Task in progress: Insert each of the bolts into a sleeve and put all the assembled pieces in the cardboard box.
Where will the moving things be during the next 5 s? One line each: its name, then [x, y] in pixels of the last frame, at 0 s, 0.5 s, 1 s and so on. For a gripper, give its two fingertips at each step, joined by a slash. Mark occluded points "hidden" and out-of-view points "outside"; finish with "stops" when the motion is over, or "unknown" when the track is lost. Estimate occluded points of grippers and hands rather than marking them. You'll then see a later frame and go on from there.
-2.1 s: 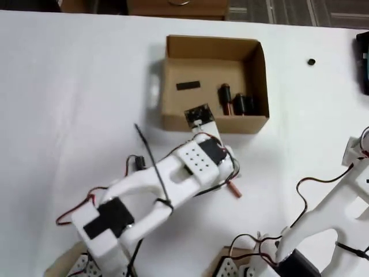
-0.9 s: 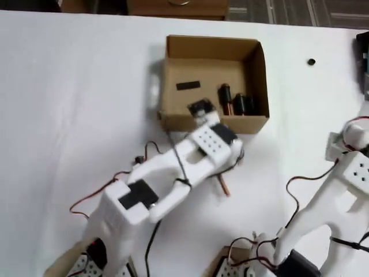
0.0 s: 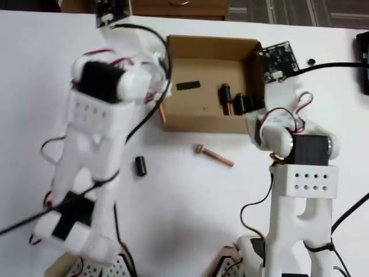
copper bolt: [159, 99] [134, 118] [133, 139] [145, 134] [157, 129] [161, 131] [165, 133] [164, 133] [165, 133] [173, 145] [188, 142]
black sleeve: hidden [238, 106] [183, 158] [175, 161] [168, 165] [169, 164] [171, 163] [171, 163] [172, 163] [177, 161] [189, 146]
left gripper: [152, 87]/[159, 85] [126, 101]/[135, 99] [129, 122]/[138, 122] [139, 117]/[149, 117] [148, 112]/[161, 113] [151, 116]/[165, 117] [155, 118]/[169, 119] [154, 117]/[167, 118] [156, 118]/[169, 119] [161, 128]/[176, 128] [148, 132]/[163, 131]
right gripper: [257, 112]/[267, 110] [232, 112]/[244, 108] [176, 163]/[190, 156] [169, 166]/[182, 160] [161, 170]/[175, 163] [162, 168]/[176, 161] [164, 167]/[178, 161] [164, 167]/[178, 161] [165, 167]/[178, 161] [169, 164]/[183, 158] [181, 148]/[195, 143]

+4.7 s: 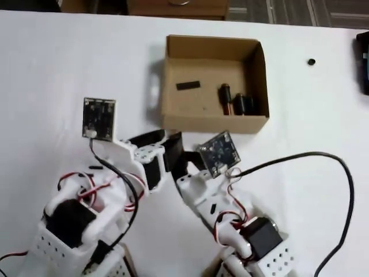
copper bolt: [178, 153] [195, 135] [213, 117] [213, 89] [214, 88] [216, 95] [218, 100] stops
black sleeve: [179, 159] [196, 137] [212, 116] hidden hidden hidden hidden [217, 96] stops
left gripper: [163, 133]/[180, 133] [138, 130]/[152, 130] [113, 128]/[124, 127] [106, 149]/[114, 149] [106, 157]/[113, 157] [106, 160]/[113, 160] [102, 162]/[110, 162] [73, 165]/[81, 164] [56, 171]/[64, 170] [54, 174]/[62, 172] [54, 174]/[62, 172]
right gripper: [172, 162]/[186, 155] [187, 139]/[202, 135] [202, 116]/[218, 114] [206, 85]/[218, 83] [207, 84]/[220, 82] [208, 90]/[223, 88] [210, 88]/[225, 86] [173, 94]/[188, 89] [134, 133]/[148, 126] [129, 160]/[144, 153] [133, 166]/[147, 161]

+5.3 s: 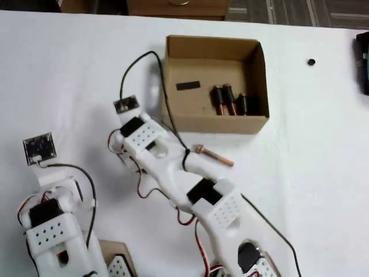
black sleeve: hidden hidden [213, 89] [288, 131] [308, 156] [305, 157] [302, 154] [298, 149] [303, 137] [302, 136] [298, 134]
left gripper: [54, 174]/[62, 172] [61, 170]/[68, 168] [67, 166]/[75, 164] [95, 162]/[103, 163] [129, 164]/[137, 167] [160, 155]/[172, 155] [192, 136]/[211, 130] [201, 138]/[222, 128] [198, 147]/[217, 136] [199, 152]/[217, 141] [199, 157]/[216, 145]
right gripper: [135, 166]/[146, 163] [169, 130]/[184, 127] [202, 93]/[222, 91] [270, 127]/[296, 129] [289, 150]/[318, 155] [287, 151]/[316, 155] [284, 149]/[312, 152] [281, 144]/[308, 148] [288, 131]/[313, 137] [288, 130]/[313, 136] [283, 129]/[308, 135]

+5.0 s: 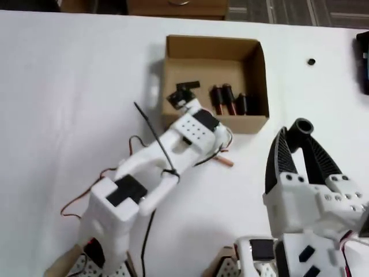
copper bolt: [214, 155] [214, 155] [210, 159] [209, 158] [212, 143] [206, 126] [194, 108] [176, 108] [161, 120] [161, 124] [166, 124]
black sleeve: [298, 134] [298, 134] [298, 134] [298, 134] [297, 134] [293, 134] [273, 136] [242, 147] [216, 164] [189, 173] [180, 170]
left gripper: [199, 157]/[216, 145] [200, 158]/[213, 146] [202, 156]/[208, 151] [200, 154]/[206, 150] [203, 137]/[209, 132] [198, 115]/[206, 112] [188, 92]/[200, 92] [170, 91]/[186, 92] [151, 106]/[168, 108] [148, 112]/[164, 113] [151, 112]/[168, 112]
right gripper: [283, 129]/[308, 135] [283, 129]/[307, 135] [283, 129]/[307, 135] [283, 129]/[307, 135] [282, 129]/[307, 135] [278, 129]/[302, 135] [260, 133]/[282, 137] [230, 147]/[251, 147] [206, 166]/[225, 162] [179, 177]/[197, 170] [171, 173]/[188, 167]

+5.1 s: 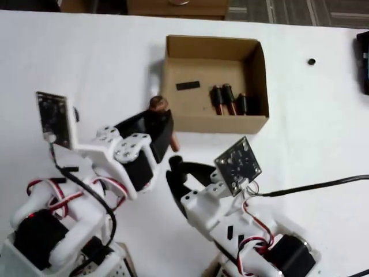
copper bolt: [167, 123] [166, 126] [166, 128] [165, 130] [169, 134] [171, 142] [174, 151] [179, 157] [179, 158] [182, 159] [200, 147]
black sleeve: [178, 169] [179, 167] [181, 165] [181, 166] [179, 167] [179, 165] [179, 163] [179, 160] [179, 160] [182, 158] [199, 145]
left gripper: [152, 112]/[169, 112] [151, 114]/[169, 114] [151, 116]/[168, 116] [150, 117]/[167, 117] [155, 121]/[172, 120] [157, 130]/[173, 128] [160, 137]/[183, 139] [165, 140]/[201, 148] [164, 138]/[204, 148] [156, 129]/[191, 136] [129, 112]/[150, 113]
right gripper: [169, 173]/[186, 166] [170, 171]/[187, 164] [171, 169]/[188, 163] [171, 169]/[188, 163] [169, 171]/[186, 164] [169, 169]/[186, 162] [170, 166]/[187, 159] [170, 163]/[187, 156] [170, 163]/[187, 156] [173, 159]/[191, 153] [190, 145]/[207, 142]

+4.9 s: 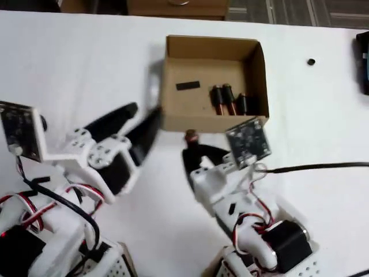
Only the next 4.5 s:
copper bolt: [194, 154] [214, 116] [208, 80] [208, 95] [208, 102] [208, 107] stops
black sleeve: [194, 152] [214, 113] [206, 73] hidden hidden [207, 104] stops
left gripper: [135, 107]/[160, 108] [110, 132]/[119, 132] [110, 153]/[117, 153] [110, 156]/[117, 156] [110, 156]/[117, 156] [109, 155]/[117, 156] [105, 154]/[114, 156] [102, 178]/[109, 180] [104, 185]/[111, 188] [104, 186]/[112, 189]
right gripper: [184, 152]/[201, 148] [205, 114]/[221, 112] [202, 79]/[213, 76] [202, 91]/[213, 88] [202, 88]/[216, 85] [204, 89]/[221, 86] [214, 110]/[237, 102] [230, 160]/[239, 155] [233, 187]/[239, 183] [233, 194]/[240, 191]

